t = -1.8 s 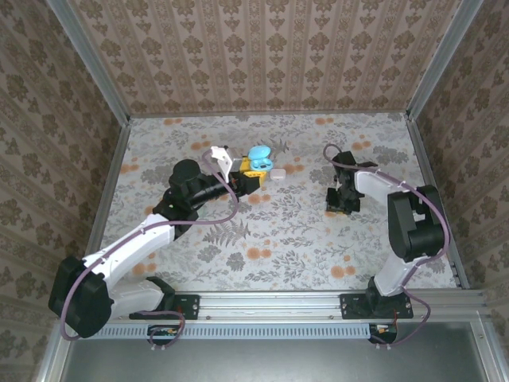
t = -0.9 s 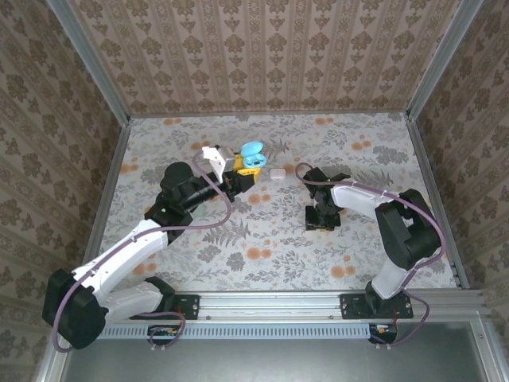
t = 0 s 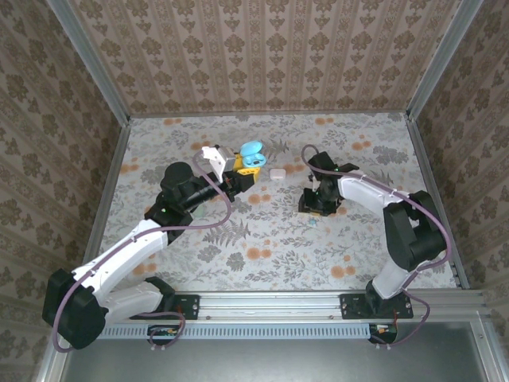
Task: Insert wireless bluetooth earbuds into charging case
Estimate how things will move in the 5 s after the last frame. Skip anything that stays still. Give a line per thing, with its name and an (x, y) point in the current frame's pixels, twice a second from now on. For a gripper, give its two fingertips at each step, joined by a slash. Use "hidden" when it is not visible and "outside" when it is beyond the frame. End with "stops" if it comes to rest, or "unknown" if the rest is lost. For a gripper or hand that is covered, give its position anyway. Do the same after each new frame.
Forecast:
small blue earbud: (313, 222) (313, 222) (310, 225) (306, 229) (303, 232) (302, 234) (300, 241) (298, 247) stops
robot's right gripper: (302, 211)/(311, 213) (306, 214)/(316, 215) (305, 219)/(312, 220) (302, 225)/(309, 226) (302, 225)/(311, 226) (299, 223)/(307, 224) (297, 233)/(304, 234) (293, 245)/(300, 245) (293, 244)/(300, 244) (293, 240)/(302, 239) (292, 245)/(300, 243)

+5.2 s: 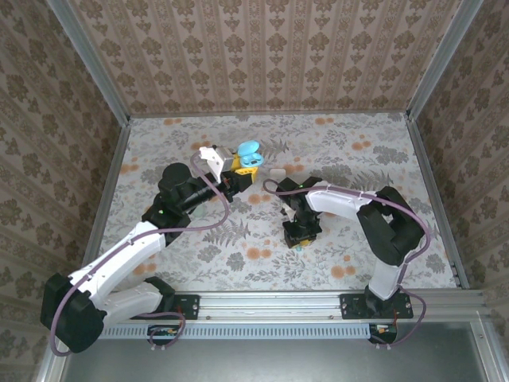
light blue charging case: (251, 154) (251, 154) (250, 154) (248, 154) (245, 154) (242, 154) (245, 160) (252, 164) (257, 164) stops
small blue earbud: (298, 247) (298, 247) (298, 247) (294, 228) (285, 194) (278, 172) (272, 167) (271, 167) (270, 168) stops
robot's left gripper: (250, 159)/(256, 167) (250, 159)/(256, 166) (249, 159)/(256, 166) (248, 159)/(254, 167) (242, 158)/(249, 164) (241, 159)/(247, 166) (243, 163)/(248, 171) (252, 169)/(256, 177) (256, 166)/(260, 174) (259, 167)/(263, 176) (260, 168)/(264, 177)
robot's right gripper: (292, 246)/(300, 244) (292, 248)/(299, 246) (294, 248)/(300, 246) (292, 234)/(296, 233) (284, 186)/(285, 189) (278, 165)/(278, 169) (269, 160)/(269, 163) (272, 161)/(273, 162) (270, 162)/(271, 163) stops

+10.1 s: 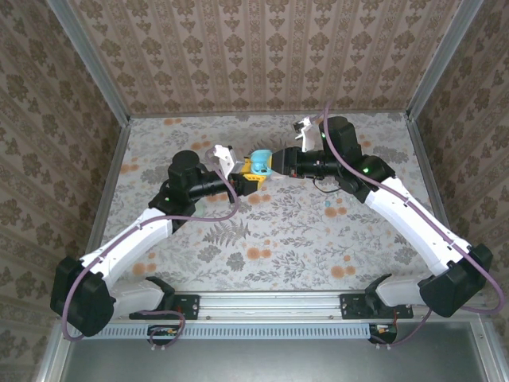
small blue earbud: (328, 204) (328, 204) (328, 204) (328, 204) (327, 204) hidden hidden (316, 205) (315, 208) (313, 212) (313, 213)
robot's right gripper: (267, 161)/(272, 162) (267, 162)/(272, 163) (320, 170)/(329, 174) (329, 197)/(336, 200) (327, 203)/(333, 205) (322, 201)/(328, 203) (310, 197)/(317, 198) (310, 193)/(319, 195) (302, 202)/(309, 202) (297, 209)/(304, 209) (313, 200)/(320, 202)

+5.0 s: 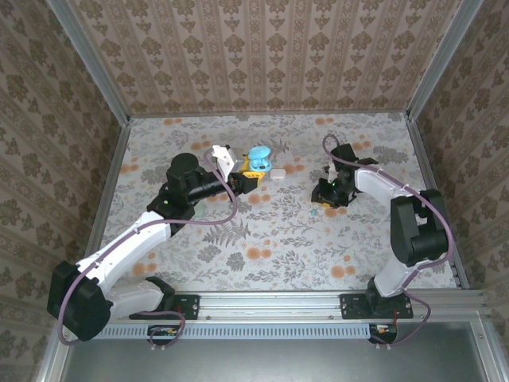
small blue earbud: (313, 213) (313, 212) (307, 211) (302, 211) (296, 210) (294, 211) (295, 211) (296, 211) (297, 211) hidden hidden
robot's right gripper: (313, 200)/(320, 203) (310, 208)/(317, 211) (307, 209)/(314, 212) (299, 208)/(306, 211) (294, 204)/(302, 207) (290, 206)/(299, 207) (292, 209)/(300, 210) (291, 210)/(297, 211) (293, 209)/(298, 210) (285, 165)/(289, 166) (259, 163)/(262, 163)

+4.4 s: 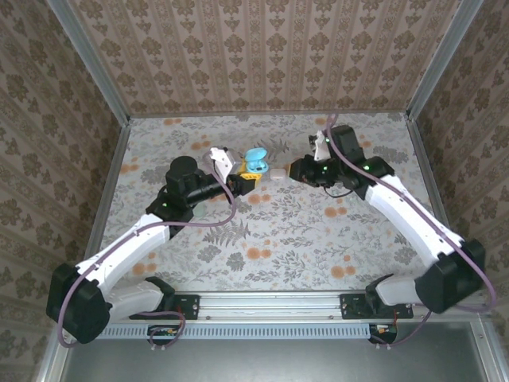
robot's right gripper: (288, 174)/(293, 175) (263, 162)/(266, 163) (258, 159)/(261, 160) (255, 163)/(258, 163) (256, 161)/(261, 162) (255, 161)/(259, 161) (253, 160)/(257, 161) (252, 159)/(258, 160) (256, 159)/(262, 161) (257, 159)/(264, 160) (264, 149)/(270, 151)

